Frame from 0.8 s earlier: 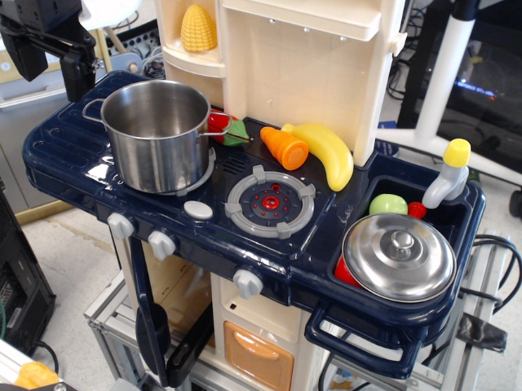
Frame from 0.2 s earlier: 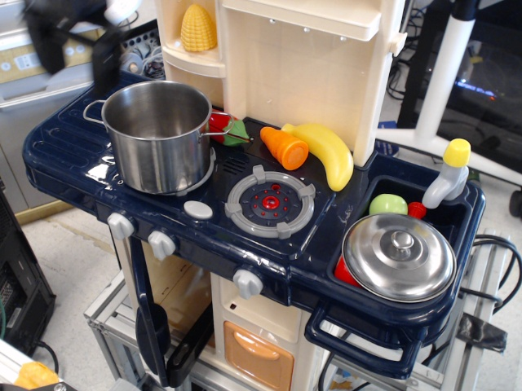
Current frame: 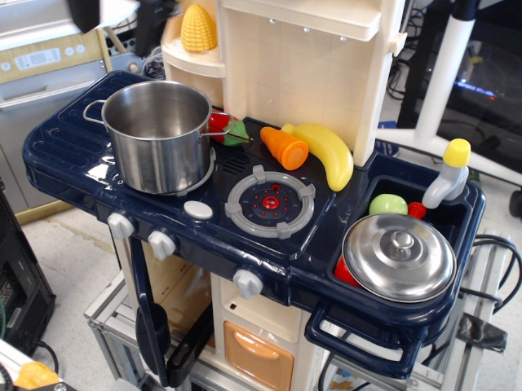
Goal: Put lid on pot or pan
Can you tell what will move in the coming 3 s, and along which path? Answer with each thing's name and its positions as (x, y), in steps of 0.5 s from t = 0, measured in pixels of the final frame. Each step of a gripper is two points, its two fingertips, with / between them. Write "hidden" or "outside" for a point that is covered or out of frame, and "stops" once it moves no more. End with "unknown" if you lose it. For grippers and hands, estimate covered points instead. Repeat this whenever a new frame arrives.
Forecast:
black robot gripper: (85, 32)/(143, 55) (220, 99)/(289, 122) (313, 153)/(381, 179) (357, 191)/(423, 213) (369, 214)/(433, 230) (366, 243)/(423, 253) (378, 253)/(404, 257)

